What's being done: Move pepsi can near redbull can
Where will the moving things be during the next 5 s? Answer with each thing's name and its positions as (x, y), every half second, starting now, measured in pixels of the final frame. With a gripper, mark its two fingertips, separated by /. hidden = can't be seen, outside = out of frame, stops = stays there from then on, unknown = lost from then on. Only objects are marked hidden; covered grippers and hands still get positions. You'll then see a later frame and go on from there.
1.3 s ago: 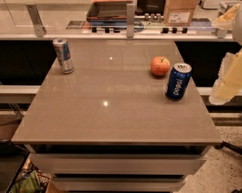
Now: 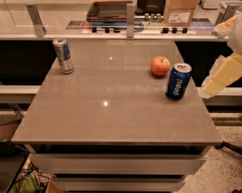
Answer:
blue pepsi can: (178, 82) (178, 82) (178, 82) (178, 82) (178, 82) (178, 82) (178, 82) (176, 82) (175, 83) (174, 82) (172, 82)
robot gripper: (202, 94)/(215, 29) (195, 95)/(219, 38) (190, 96)/(219, 47) (185, 99)/(215, 56) (180, 101)/(212, 65) (175, 100)/(204, 66) (169, 98)/(197, 67) (170, 90)/(187, 72) (170, 86)/(181, 74) (170, 86)/(180, 74) (169, 86)/(179, 74)

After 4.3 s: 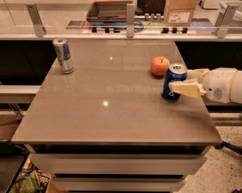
blue pepsi can: (174, 82) (173, 82) (169, 73) (159, 61) (140, 51) (120, 51) (106, 53) (99, 52) (94, 54) (91, 57) (87, 60)
robot gripper: (170, 86)/(181, 74) (169, 86)/(180, 74) (164, 77)/(175, 64) (154, 64)/(165, 51) (135, 54)/(146, 40) (116, 53)/(125, 39) (102, 55)/(110, 41) (95, 55)/(103, 42) (90, 56)/(98, 44) (87, 59)/(95, 48) (83, 61)/(91, 51)

